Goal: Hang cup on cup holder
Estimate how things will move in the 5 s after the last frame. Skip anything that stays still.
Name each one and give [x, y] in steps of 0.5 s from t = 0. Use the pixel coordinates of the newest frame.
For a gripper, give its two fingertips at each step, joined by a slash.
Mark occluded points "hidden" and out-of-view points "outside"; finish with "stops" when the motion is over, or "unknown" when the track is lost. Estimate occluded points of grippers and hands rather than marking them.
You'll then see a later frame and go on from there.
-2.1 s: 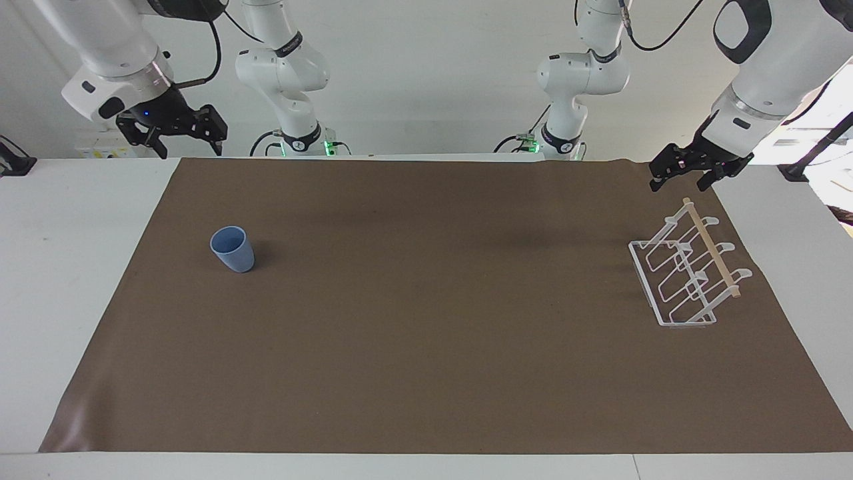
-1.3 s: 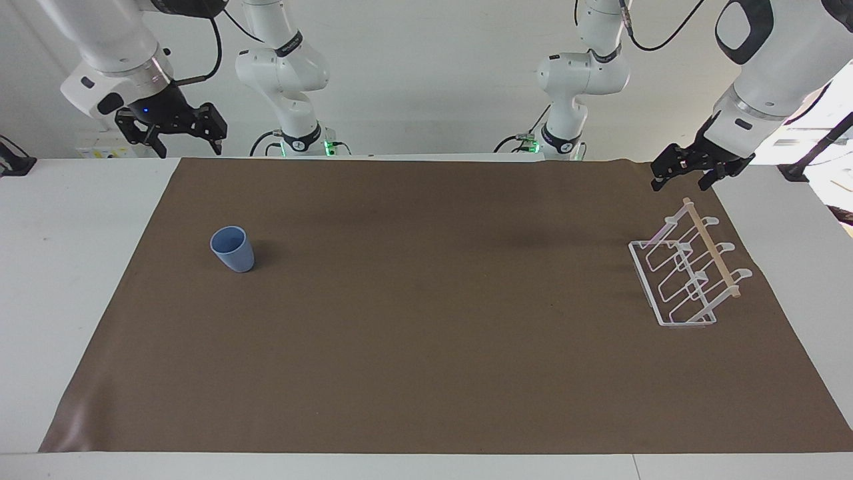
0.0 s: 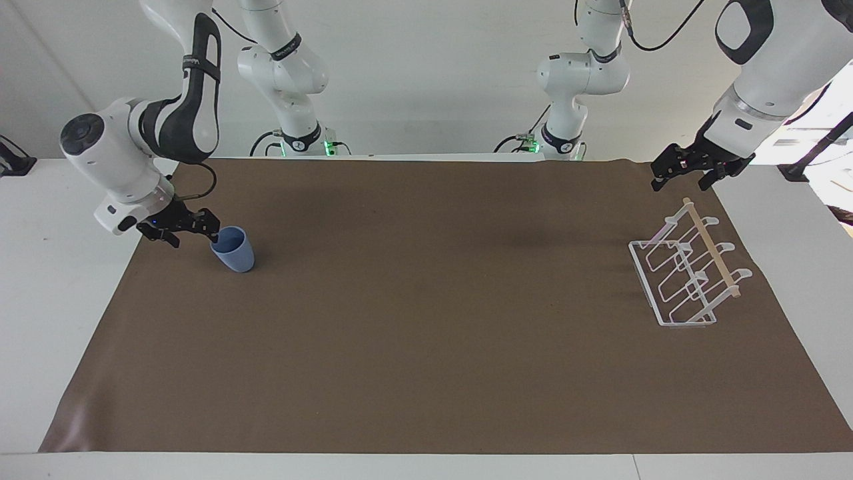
blue cup: [233, 249] [233, 249] [233, 248] [238, 242] [276, 218] [364, 189] [442, 181] [474, 179] stops
robot's left gripper: [659, 186]/[703, 185] [659, 186]/[703, 185] [659, 186]/[703, 185] [659, 186]/[703, 185] [656, 183]/[700, 182] [652, 177]/[692, 168] [573, 188]/[593, 161] [544, 187]/[541, 155] [502, 186]/[502, 156] [482, 202]/[484, 174] [480, 203]/[482, 179]
robot's right gripper: [179, 243]/[215, 239] [191, 247]/[224, 242] [203, 251]/[224, 247] [219, 249]/[221, 249] [256, 224]/[258, 223] [350, 195]/[351, 194] [435, 188]/[436, 187] [463, 183]/[464, 182] stops

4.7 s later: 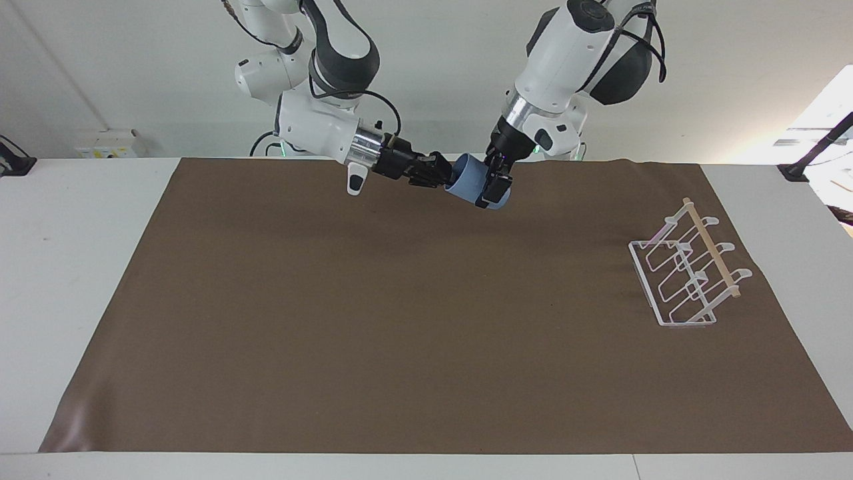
blue cup: [477, 181] [479, 183] [542, 200] [624, 222] [689, 241] [708, 251] [716, 263] [700, 278] [686, 287] stops
robot's left gripper: [481, 203]/[482, 179] [480, 203]/[482, 179] [538, 217]/[537, 192] [635, 240]/[635, 212] [697, 261]/[694, 229] [740, 274]/[731, 241] [732, 280]/[722, 249] [728, 285]/[716, 247] [728, 276]/[712, 237] [743, 232]/[748, 189] [704, 225]/[736, 199]
robot's right gripper: [463, 186]/[464, 185] [460, 193]/[465, 190] [422, 219]/[438, 211] [363, 239]/[391, 226] [225, 216]/[270, 209] [158, 151]/[213, 151] [177, 157]/[227, 153] stops

